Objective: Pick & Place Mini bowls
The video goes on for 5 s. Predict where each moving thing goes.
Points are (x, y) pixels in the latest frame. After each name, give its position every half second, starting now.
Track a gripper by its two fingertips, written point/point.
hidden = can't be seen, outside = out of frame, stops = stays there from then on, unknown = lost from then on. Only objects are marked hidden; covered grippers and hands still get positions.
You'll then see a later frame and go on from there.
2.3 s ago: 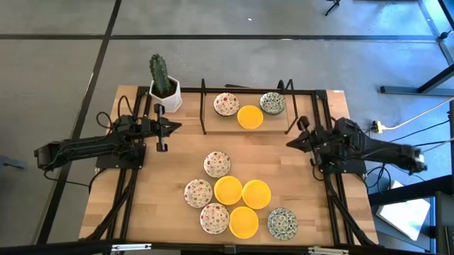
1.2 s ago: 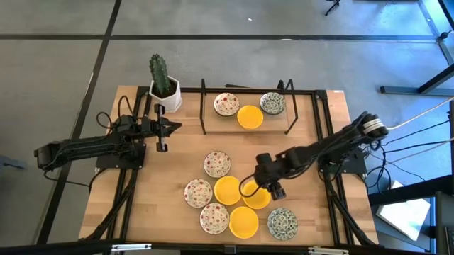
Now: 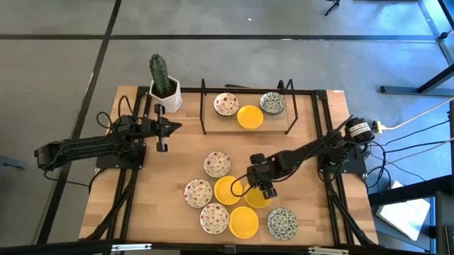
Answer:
yellow mini bowl: (258, 193) (260, 190) (252, 158) (247, 117) (249, 112) stops
robot's right gripper: (253, 187)/(251, 179) (252, 182)/(252, 182) (243, 145)/(243, 145) (249, 99)/(249, 99) (250, 102)/(250, 102) stops

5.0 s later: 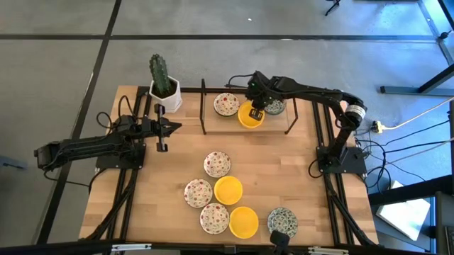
robot's left gripper: (182, 125)/(182, 125) (182, 125)/(182, 125) (182, 125)/(182, 125) (182, 125)/(182, 125) (182, 125)/(182, 125) (183, 125)/(183, 125) (182, 120)/(182, 120) (182, 120)/(182, 120) (182, 120)/(182, 120) (182, 114)/(182, 114) (189, 123)/(189, 123)
robot's right gripper: (252, 104)/(252, 102) (250, 99)/(252, 95) (250, 95)/(250, 95) (251, 99)/(251, 99) (232, 104)/(232, 104) (262, 160)/(262, 160) (292, 170)/(292, 170) (297, 168)/(297, 168) (294, 166)/(293, 166) (290, 161)/(290, 161) (296, 149)/(296, 149)

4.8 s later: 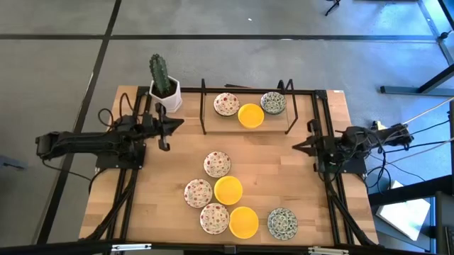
robot's left gripper: (184, 120)/(184, 120) (201, 143)/(201, 143) (206, 165)/(206, 166) (196, 175)/(196, 183) (193, 175)/(193, 185) (193, 175)/(194, 185) (191, 177)/(192, 187) (192, 175)/(194, 185) (193, 175)/(194, 184) (192, 177)/(193, 183) (192, 175)/(193, 176)

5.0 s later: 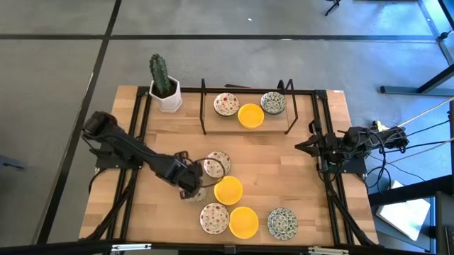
red floral mini bowl: (193, 188) (199, 167) (217, 140) (235, 98) (228, 91) (228, 97) (228, 102) (228, 103) stops
robot's left gripper: (192, 175)/(193, 176) (189, 152)/(189, 152) (215, 123)/(215, 123) (231, 82)/(231, 82) (227, 80)/(228, 80) (229, 90)/(229, 90) (226, 92)/(226, 92) (225, 93)/(225, 94) (224, 94)/(224, 95) (224, 91)/(225, 95) (222, 87)/(223, 91)

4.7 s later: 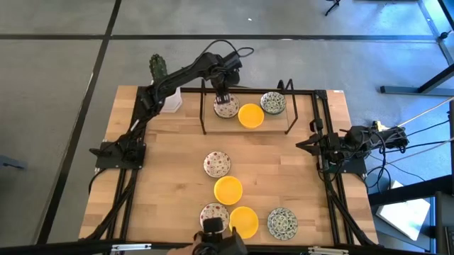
robot's left gripper: (224, 88)/(224, 93) (229, 86)/(230, 87) (236, 89)/(236, 89) (235, 88)/(235, 88) (229, 93)/(229, 93) (231, 96)/(231, 96) (225, 104)/(225, 104) (227, 108)/(227, 108) (227, 111)/(227, 112) (227, 103)/(227, 103) (210, 107)/(210, 107)

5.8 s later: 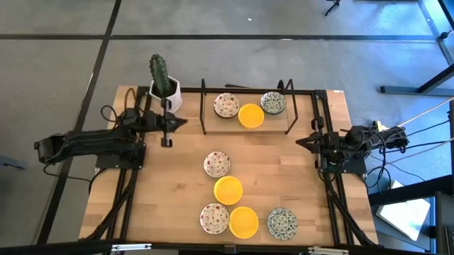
robot's right gripper: (295, 143)/(295, 142) (295, 145)/(295, 144) (293, 146)/(293, 145) (280, 156)/(279, 156) (257, 198)/(255, 195) (249, 214)/(247, 208) (248, 216)/(247, 210) (247, 218)/(245, 205) (248, 217)/(246, 206) (244, 206)/(244, 206) (245, 196)/(245, 196)

